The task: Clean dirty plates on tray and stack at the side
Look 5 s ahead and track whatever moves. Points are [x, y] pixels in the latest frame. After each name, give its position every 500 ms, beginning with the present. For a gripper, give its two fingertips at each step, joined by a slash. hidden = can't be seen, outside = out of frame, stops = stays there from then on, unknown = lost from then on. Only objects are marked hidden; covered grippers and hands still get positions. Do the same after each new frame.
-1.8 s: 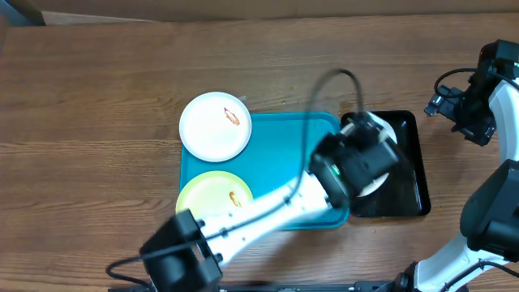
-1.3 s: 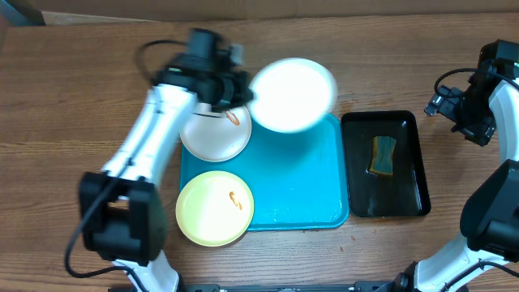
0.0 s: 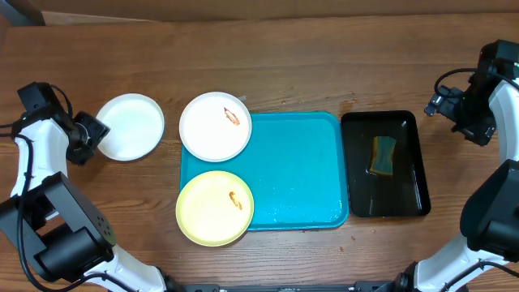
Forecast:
yellow plate: [215, 208] [215, 208] [215, 208] [215, 208] [215, 208] [215, 209] [225, 214] [253, 181] [283, 160] [291, 163] [289, 164]
robot's left gripper: [92, 151]/[106, 132] [136, 154]/[156, 132] [172, 164]/[190, 152] [176, 210]/[196, 200] [178, 233]/[189, 226] [184, 240]/[190, 235] [194, 240]/[194, 239] [212, 194]/[212, 194] [256, 173]/[256, 173] [245, 164]/[263, 160] [244, 149]/[263, 147]

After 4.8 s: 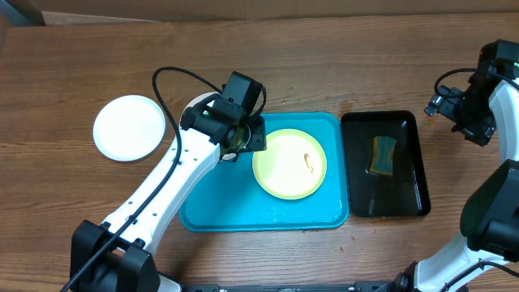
robot's left gripper: [240, 140]/[260, 138] [251, 167]/[266, 167] [253, 168]/[262, 168] [250, 173]/[259, 172] [252, 166]/[258, 165] [254, 165]/[259, 165] stops
robot's right gripper: [429, 116]/[466, 138] [429, 116]/[466, 138] [429, 116]/[466, 138] [429, 116]/[466, 138] [412, 106]/[441, 131] [389, 131]/[418, 149] [374, 163]/[399, 173] [379, 171]/[392, 176] [379, 158]/[390, 162] [373, 141]/[393, 149] [372, 145]/[399, 154]

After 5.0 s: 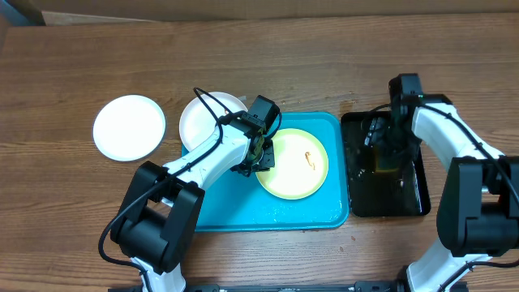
green and yellow sponge: [387, 157] [386, 158] [385, 160] [385, 161] [385, 160] [386, 160] [386, 160] [367, 148] [318, 151] [320, 157] [323, 162]
robot's right gripper: [372, 145]/[399, 154] [377, 152]/[394, 158] [385, 159]/[386, 159] [385, 159]/[385, 159] [388, 158]/[388, 158] [385, 157]/[385, 157] [385, 156]/[385, 156] [365, 144]/[365, 144] [320, 141]/[320, 141] [320, 149]/[320, 149] [321, 157]/[321, 157]

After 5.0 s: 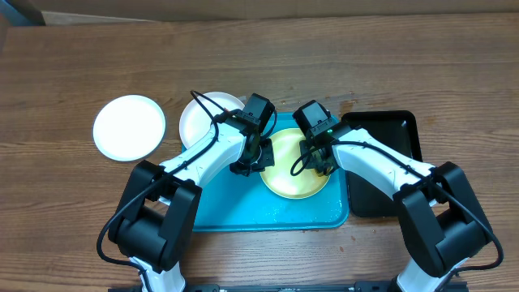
yellow plate: [295, 163] [295, 163] [295, 163] [295, 163] [295, 163] [295, 163] [296, 164] [298, 166] [299, 153] [320, 118] [374, 131]
green and yellow sponge: [323, 162] [320, 153] [316, 144] [336, 141] [379, 148] [376, 151] [375, 149] [375, 149] [375, 149] [375, 149] hidden
robot's left gripper: [259, 167]/[260, 167] [259, 167]/[259, 167] [259, 167]/[259, 167] [259, 167]/[260, 167] [259, 167]/[260, 166] [253, 167]/[266, 165] [254, 169]/[268, 167] [261, 169]/[262, 169] [257, 146]/[257, 146] [287, 113]/[287, 113] [347, 123]/[347, 123]
robot's right gripper: [321, 157]/[321, 157] [311, 158]/[311, 158] [293, 158]/[293, 158] [354, 139]/[354, 139] [376, 145]/[378, 145] [378, 117]/[405, 124] [438, 96]/[473, 118] stops

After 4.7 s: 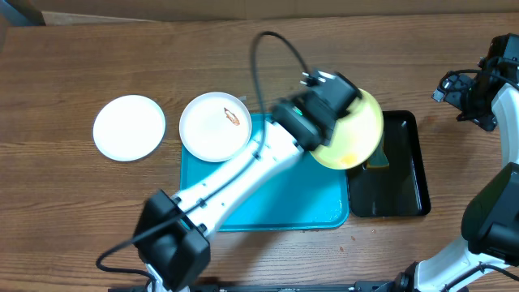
yellow plate: [344, 128] [395, 132] [393, 125] [389, 126] [364, 130] [274, 105] [174, 101] [154, 113] [134, 124] [129, 127] [129, 127]
robot's left gripper: [310, 119]/[310, 119] [364, 121]/[364, 121] [381, 112]/[381, 112] [377, 110]/[377, 110] [339, 122]/[339, 122] [236, 93]/[236, 93] [115, 128]/[115, 128] [86, 151]/[104, 130] [147, 136]/[158, 124] [176, 137]/[189, 130] [177, 137]/[190, 131]

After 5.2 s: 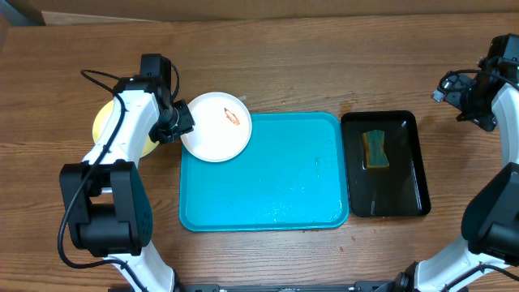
pinkish-white plate with sauce stain: [215, 127] [215, 127] [215, 127] [215, 127] [219, 129] [229, 135] [243, 145] [271, 170] stops
robot's left gripper: [175, 135]/[187, 130] [179, 138]/[185, 135] [180, 139]/[186, 136] [181, 140]/[186, 138] [182, 140]/[185, 138] [186, 140]/[186, 140] [211, 157]/[212, 157] [227, 169]/[240, 168] [227, 166]/[241, 165] [232, 168]/[239, 167] [236, 168]/[238, 168]
robot's right gripper: [438, 97]/[474, 118] [438, 96]/[474, 118] [438, 96]/[474, 118] [438, 97]/[474, 118] [438, 96]/[474, 118] [438, 96]/[474, 118] [438, 96]/[474, 118] [438, 97]/[474, 118] [438, 97]/[474, 118] [439, 96]/[474, 118] [431, 89]/[464, 111]

